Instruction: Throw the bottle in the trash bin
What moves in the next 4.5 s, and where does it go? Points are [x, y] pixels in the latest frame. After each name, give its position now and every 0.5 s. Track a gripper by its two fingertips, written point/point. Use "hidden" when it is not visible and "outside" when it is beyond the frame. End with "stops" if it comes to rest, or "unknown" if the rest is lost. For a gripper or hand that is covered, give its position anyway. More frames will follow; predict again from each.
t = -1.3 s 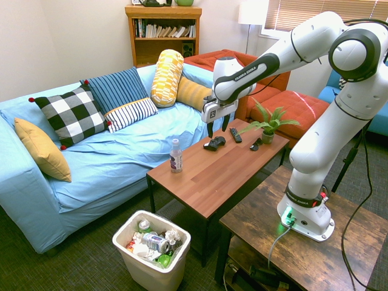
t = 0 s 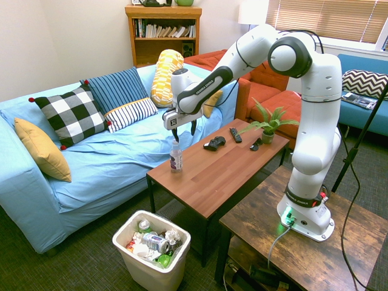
clear plastic bottle: [176, 157] [176, 157] [176, 157] [176, 157] [175, 156] [159, 154] [144, 181] [139, 199] [136, 205] [132, 210]
robot gripper: [178, 142]/[193, 135] [173, 148]/[187, 141] [169, 149]/[184, 143] [171, 149]/[184, 143] [171, 148]/[179, 145] [155, 147]/[163, 143] [139, 175]/[146, 169] [133, 195]/[140, 188] [131, 201]/[140, 191] [128, 203]/[141, 188]

